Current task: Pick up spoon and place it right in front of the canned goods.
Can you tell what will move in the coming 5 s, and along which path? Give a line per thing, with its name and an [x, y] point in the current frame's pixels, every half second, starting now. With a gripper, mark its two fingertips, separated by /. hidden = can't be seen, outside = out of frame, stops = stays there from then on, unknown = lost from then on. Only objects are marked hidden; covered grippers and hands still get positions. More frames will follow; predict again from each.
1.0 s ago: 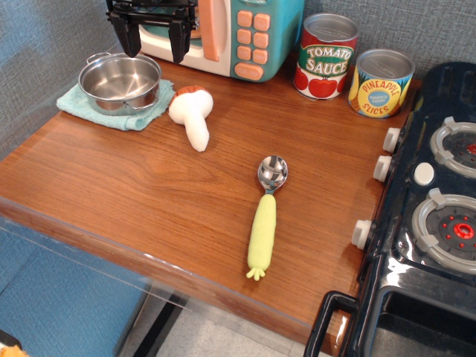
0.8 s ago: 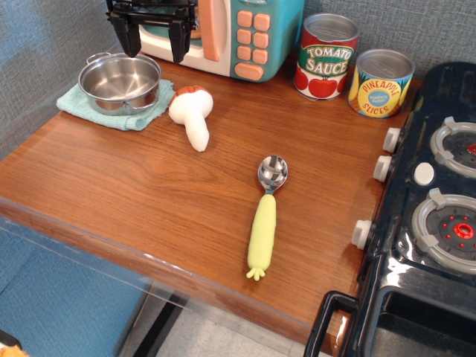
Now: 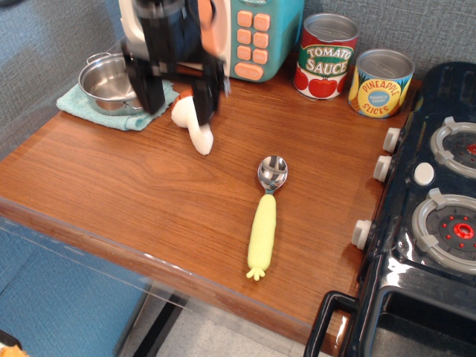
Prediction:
spoon with yellow-green handle: [265, 216] [265, 216] [265, 216] [278, 217] [269, 206] [255, 179] [284, 129] [307, 136] [314, 141] stops
black robot gripper: [152, 114]/[204, 124] [176, 207]/[237, 225] [197, 250]/[260, 269] [226, 256]/[282, 274] [239, 251]/[272, 263] [226, 219]/[258, 230] [252, 168]/[280, 178] [273, 170]/[298, 181] [277, 167]/[307, 179] [256, 144]/[305, 156] [232, 123]/[285, 138]

